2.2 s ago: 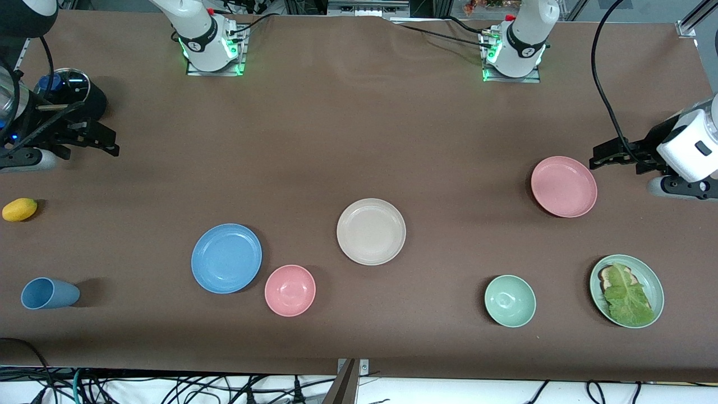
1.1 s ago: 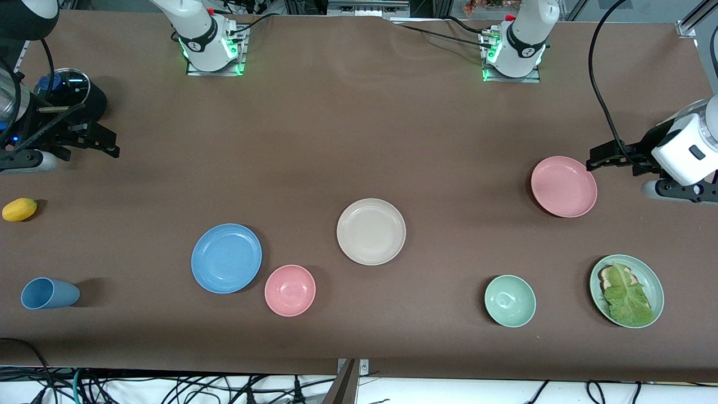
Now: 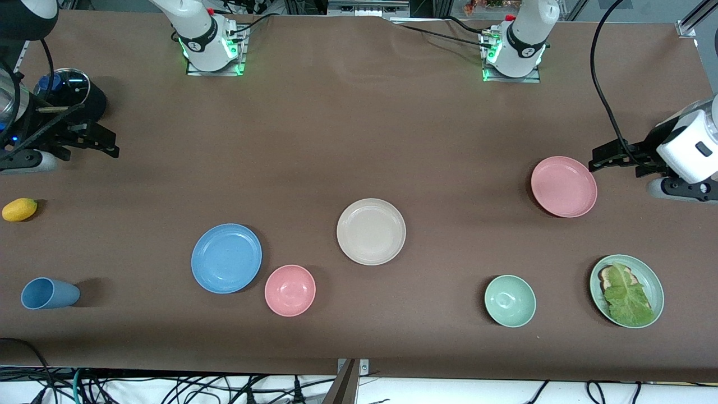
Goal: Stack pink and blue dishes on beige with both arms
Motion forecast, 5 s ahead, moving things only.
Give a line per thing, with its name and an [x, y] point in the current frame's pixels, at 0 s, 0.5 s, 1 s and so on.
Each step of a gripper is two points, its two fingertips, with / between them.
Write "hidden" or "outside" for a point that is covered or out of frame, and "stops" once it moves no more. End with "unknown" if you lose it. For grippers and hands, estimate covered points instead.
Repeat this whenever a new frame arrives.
pink plate: [563, 186] [563, 186] [563, 186] [563, 186] [563, 186] [563, 186] [563, 186] [563, 186] [561, 186] [562, 186] [539, 199]
robot's left gripper: [591, 167]/[634, 172] [577, 194]/[618, 198] [571, 205]/[606, 206] [587, 198]/[613, 204] [583, 190]/[608, 201] [588, 188]/[612, 199] [582, 188]/[602, 198] [582, 187]/[600, 194] [586, 190]/[588, 191] [587, 189]/[588, 190] [573, 205]/[575, 206]
robot's right gripper: [71, 156]/[115, 154] [70, 157]/[115, 154] [70, 157]/[115, 154] [70, 157]/[115, 154] [69, 157]/[114, 154] [68, 157]/[113, 154] [68, 157]/[113, 154] [69, 161]/[113, 159] [67, 164]/[112, 161] [78, 174]/[121, 172] [86, 178]/[128, 176]

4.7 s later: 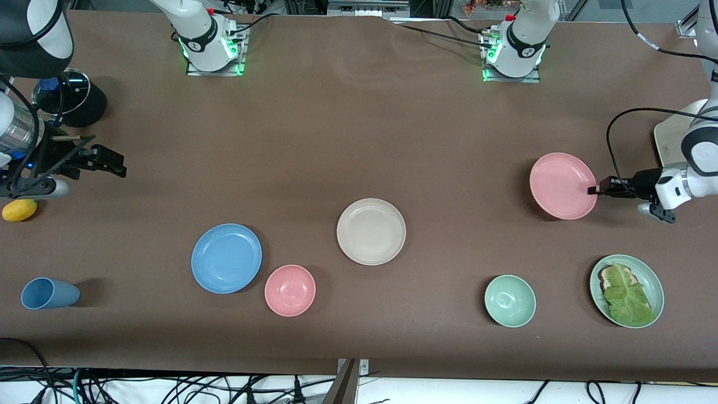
pink plate: [563, 186] [526, 206] [479, 212] [433, 218] [392, 225] [375, 231] [371, 237] stops
blue plate: [227, 258] [227, 258] [227, 258] [227, 258] [227, 258] [227, 258] [227, 258] [231, 256] [231, 254] [266, 241] [307, 230]
robot's left gripper: [590, 192]/[590, 192] [557, 210]/[559, 211] [516, 215]/[518, 215] [461, 217]/[462, 217] [421, 217]/[423, 217] [404, 222]/[406, 222] [400, 227]/[402, 227] [398, 228]/[401, 227] [392, 232]/[412, 228] [424, 222]/[457, 218] [505, 223]/[539, 226]
robot's right gripper: [80, 175]/[123, 173] [97, 189]/[138, 187] [134, 232]/[169, 230] [161, 250]/[193, 248] [171, 253]/[200, 251] [178, 257]/[203, 256] [190, 257]/[201, 256] [197, 257]/[199, 257] [194, 255]/[196, 255] [201, 241]/[203, 241] [270, 230]/[272, 230]

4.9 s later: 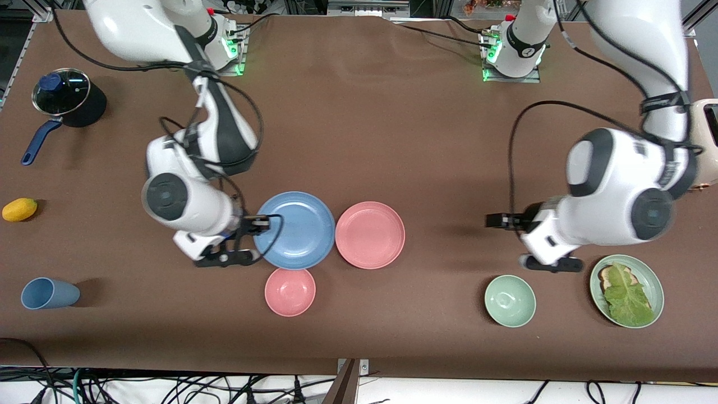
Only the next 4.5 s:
blue plate: [294, 230] [354, 232] [371, 235] stops
robot's left gripper: [486, 222]/[520, 225] [572, 208]/[613, 212] [608, 157]/[653, 160] [597, 148]/[638, 151] [593, 131]/[634, 134] [585, 127]/[630, 131] [585, 128]/[628, 132] [585, 129]/[629, 132] stops
robot's right gripper: [253, 232]/[255, 232] [321, 226]/[323, 226] [338, 226]/[340, 226] [332, 227]/[342, 229] [278, 236]/[307, 240] [173, 223]/[211, 229] [106, 165]/[149, 168] [94, 134]/[137, 136] [93, 121]/[136, 123] [90, 123]/[134, 124]

